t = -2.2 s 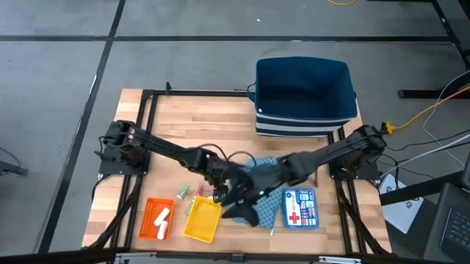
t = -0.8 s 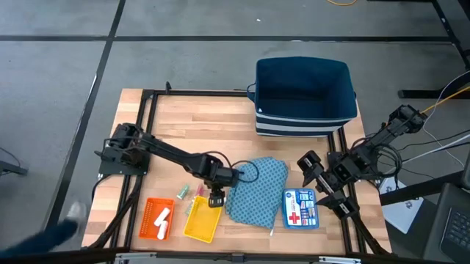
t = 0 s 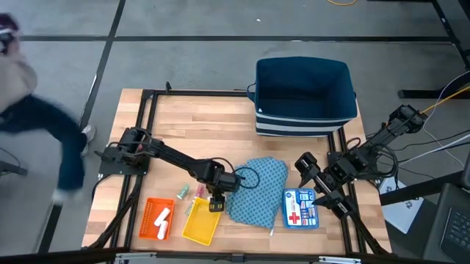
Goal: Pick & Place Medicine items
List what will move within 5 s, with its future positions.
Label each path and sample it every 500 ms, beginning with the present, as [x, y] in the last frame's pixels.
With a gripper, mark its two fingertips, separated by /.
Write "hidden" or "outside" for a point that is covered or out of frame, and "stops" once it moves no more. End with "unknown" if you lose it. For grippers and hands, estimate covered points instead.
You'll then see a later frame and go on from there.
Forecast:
white gauze roll: [217, 199] [217, 196] [193, 199] [169, 203] [154, 207] [153, 214] stops
robot's left gripper: [222, 193]/[221, 202] [223, 193]/[224, 196] [211, 173]/[211, 175] [162, 183]/[162, 185] [164, 205]/[164, 207] [159, 211]/[161, 214] [166, 210]/[171, 217] [182, 192]/[187, 199] [192, 176]/[197, 183] [195, 171]/[201, 177] [193, 176]/[201, 180]
robot's right gripper: [312, 203]/[299, 187] [311, 203]/[298, 187] [310, 202]/[297, 186] [307, 199]/[296, 183] [305, 196]/[294, 180] [301, 193]/[290, 177] [300, 191]/[289, 177] [303, 187]/[291, 174] [301, 159]/[291, 151] [286, 141]/[283, 136] [269, 144]/[270, 136]

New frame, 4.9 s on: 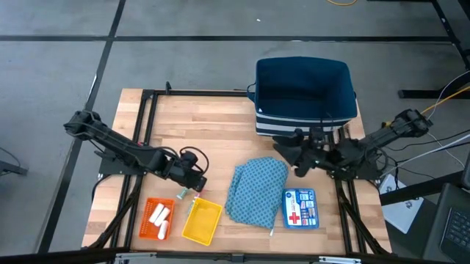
small green tube: [184, 191] [184, 191] [184, 191] [184, 191] [184, 191] [183, 190] [182, 191] [188, 188] [193, 213] [202, 228] [209, 230]
robot's left gripper: [195, 176]/[203, 181] [182, 181]/[191, 185] [184, 187]/[192, 192] [182, 186]/[190, 192] [186, 187]/[191, 191] [187, 185]/[190, 188] [183, 186]/[188, 190] [190, 185]/[192, 187] [205, 207]/[206, 209] [204, 225]/[207, 228] [212, 213]/[217, 217]
robot's right gripper: [273, 144]/[272, 136] [265, 147]/[267, 138] [261, 154]/[263, 144] [259, 155]/[261, 147] [259, 155]/[261, 147] [258, 156]/[260, 148] stops

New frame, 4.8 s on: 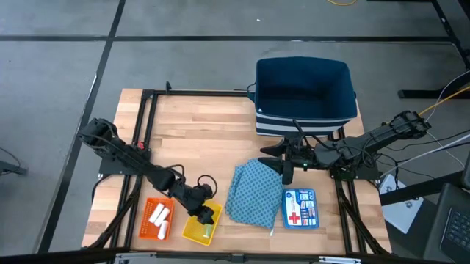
small pink tube: hidden hidden [199, 191] [199, 191] [199, 191] [199, 191] [198, 188] [202, 186] [199, 205] [198, 217] [210, 215]
robot's left gripper: [208, 219]/[213, 224] [211, 200]/[217, 204] [198, 185]/[207, 189] [198, 184]/[207, 188] [196, 186]/[205, 190] [195, 185]/[203, 189] [197, 187]/[201, 188] [206, 173]/[209, 174] [202, 203]/[204, 206] [202, 211]/[204, 213] [210, 205]/[216, 209]

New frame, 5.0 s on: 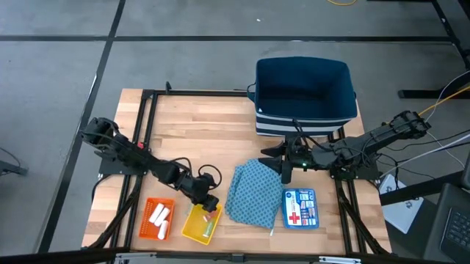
yellow plastic basket: [202, 221] [202, 221] [202, 221] [206, 222] [209, 224] [213, 225] stops
small green tube: [209, 229] [209, 229] [209, 229] [211, 230] [214, 232] [216, 233] stops
small pink tube: [210, 215] [210, 215] [211, 215] [214, 216] [218, 218] [222, 220] stops
small green tube: [191, 208] [191, 208] [191, 208] [191, 208] [191, 208] [192, 208] [192, 208] [192, 208] [192, 208] [192, 208] [202, 197]
robot's left gripper: [210, 205]/[216, 209] [210, 205]/[215, 208] [186, 197]/[187, 198] [183, 201]/[183, 201] [189, 209]/[189, 209] [205, 213]/[205, 213] [200, 208]/[200, 208] [195, 201]/[200, 204] [189, 202]/[197, 208] [192, 203]/[199, 208] [192, 204]/[194, 206]

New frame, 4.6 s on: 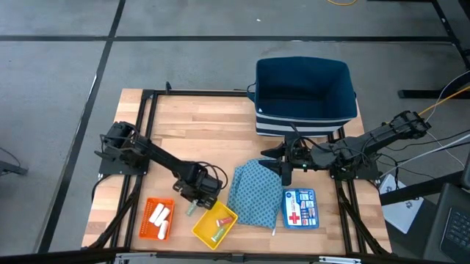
small green tube: [192, 208] [204, 195] [217, 181] [227, 203] [220, 224] [214, 228] stops
robot's left gripper: [192, 204]/[198, 208] [191, 204]/[194, 206] [211, 182]/[214, 183] [230, 200]/[232, 202] [220, 222]/[222, 225] [217, 220]/[222, 227] [222, 201]/[225, 209] [200, 170]/[202, 179] [190, 166]/[191, 176] [187, 167]/[188, 177] [185, 166]/[186, 177]
robot's right gripper: [259, 161]/[261, 153] [259, 161]/[261, 153] [259, 162]/[261, 153] [259, 161]/[261, 153] [259, 165]/[261, 157] [259, 165]/[261, 157] [265, 144]/[259, 137] [253, 174]/[263, 167] [256, 197]/[274, 188] [256, 195]/[273, 185] [249, 186]/[267, 180]

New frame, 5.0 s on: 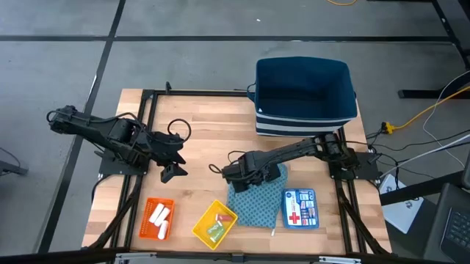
yellow plastic basket: [215, 224] [206, 228] [197, 232] [187, 236] stops
small green tube: [218, 234] [210, 235] [201, 237] [192, 238] [190, 239] stops
small pink tube: [223, 217] [210, 220] [196, 223] [183, 226] stops
small green tube: [214, 228] [204, 231] [194, 234] [184, 238] stops
blue dotted cloth: [257, 193] [245, 189] [233, 186] [221, 182] [222, 158] [223, 135] [255, 76] [286, 65] [291, 86] [296, 98] [304, 100]
robot's right gripper: [249, 186]/[267, 180] [252, 194]/[269, 189] [260, 187]/[264, 186] [224, 176]/[227, 175] [223, 155]/[227, 154] [226, 131]/[230, 129] [259, 74]/[264, 73] [300, 49]/[305, 50] [287, 88]/[291, 89] [298, 98]/[302, 99] [307, 96]/[319, 99]

